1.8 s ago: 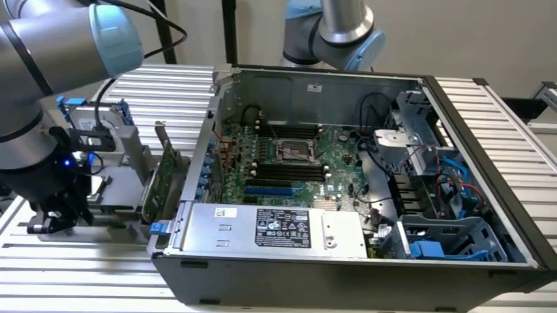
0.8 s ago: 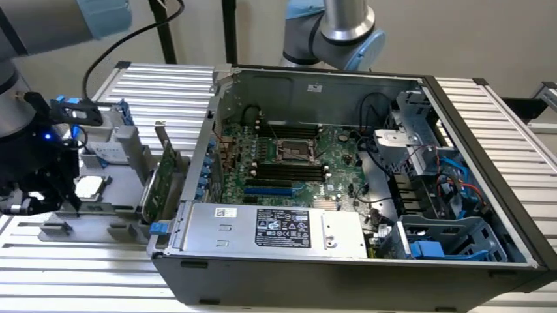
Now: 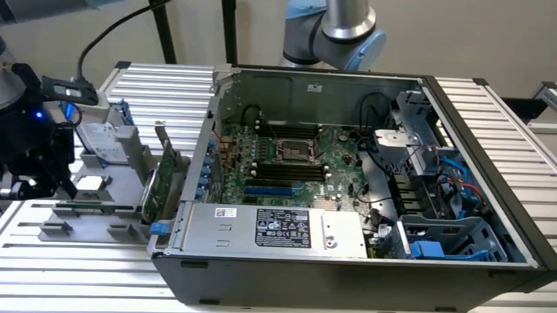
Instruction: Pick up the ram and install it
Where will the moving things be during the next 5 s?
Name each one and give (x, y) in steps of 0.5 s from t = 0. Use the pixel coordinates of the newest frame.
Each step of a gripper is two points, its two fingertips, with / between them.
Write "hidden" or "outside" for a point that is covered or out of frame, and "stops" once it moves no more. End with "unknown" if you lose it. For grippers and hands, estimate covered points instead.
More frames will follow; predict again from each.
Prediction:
green RAM stick: (62, 194) (66, 186) (71, 178) (77, 170) (84, 162) (90, 154) (99, 147) (113, 142) (129, 139) (147, 138) (166, 137)
gripper: (68, 193)/(68, 193) (72, 185)/(72, 185) (77, 177)/(77, 177) (82, 168)/(82, 168) (87, 159)/(87, 159) (93, 150)/(93, 150) (105, 143)/(105, 143) (120, 139)/(120, 139) (137, 136)/(137, 136) (156, 135)/(156, 135) (174, 134)/(174, 134)

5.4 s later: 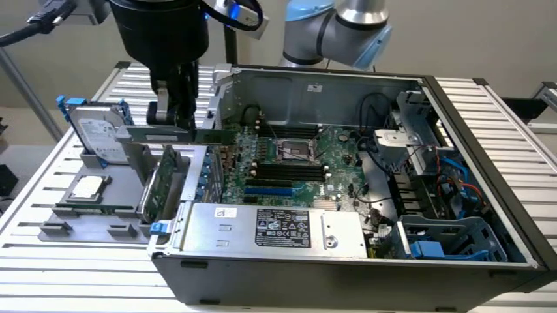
green RAM stick: (182, 136) (199, 134) (214, 132) (228, 130) (242, 128) (256, 125) (269, 123) (279, 120) (285, 119) (289, 119) (290, 120)
gripper: (189, 133)/(189, 133) (206, 132)/(206, 132) (222, 130)/(222, 130) (237, 128)/(237, 128) (249, 125)/(249, 125) (261, 124)/(261, 124) (274, 123)/(274, 123) (284, 121)/(284, 121) (290, 119)/(290, 119) (292, 119)/(292, 119) (294, 122)/(294, 122)

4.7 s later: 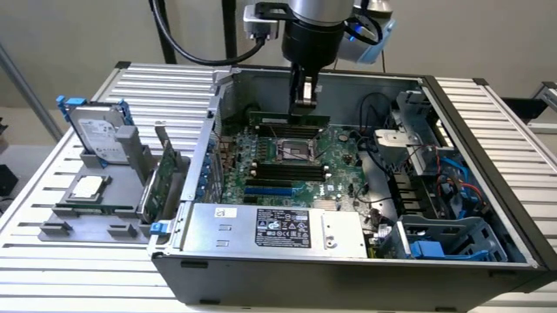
green RAM stick: (290, 119) (290, 120) (291, 121) (291, 121) (291, 121) (291, 123) (293, 126) (295, 130) (296, 134) (297, 137) (296, 140)
gripper: (293, 120)/(293, 120) (294, 122)/(294, 122) (294, 122)/(294, 122) (294, 122)/(294, 122) (294, 122)/(294, 122) (294, 124)/(294, 124) (295, 127)/(295, 127) (297, 131)/(297, 131) (299, 135)/(299, 135) (299, 137)/(299, 137) (299, 141)/(299, 141)

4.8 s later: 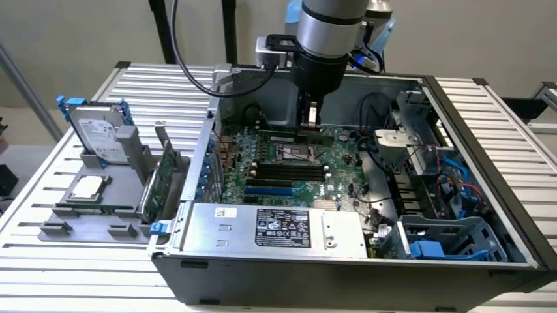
green RAM stick: (297, 138) (296, 142) (295, 146) (294, 149) (292, 152) (291, 155) (291, 158) (292, 162) (292, 165) stops
gripper: (299, 139)/(299, 139) (299, 143)/(299, 143) (298, 147)/(298, 147) (298, 151)/(298, 151) (296, 154)/(296, 154) (294, 156)/(294, 156) (295, 159)/(295, 159) (294, 163)/(294, 163) (295, 167)/(295, 167) stops

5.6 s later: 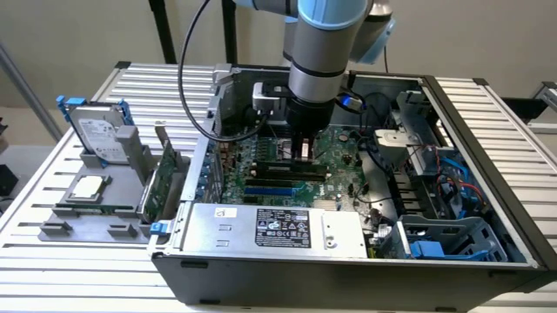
gripper: (295, 169)/(295, 169) (295, 170)/(295, 170) (295, 170)/(295, 170) (295, 170)/(295, 170) (295, 170)/(295, 170) (294, 171)/(294, 171) (294, 171)/(294, 171) (294, 171)/(294, 171) (293, 152)/(296, 185) (294, 149)/(296, 181) (294, 163)/(294, 164)

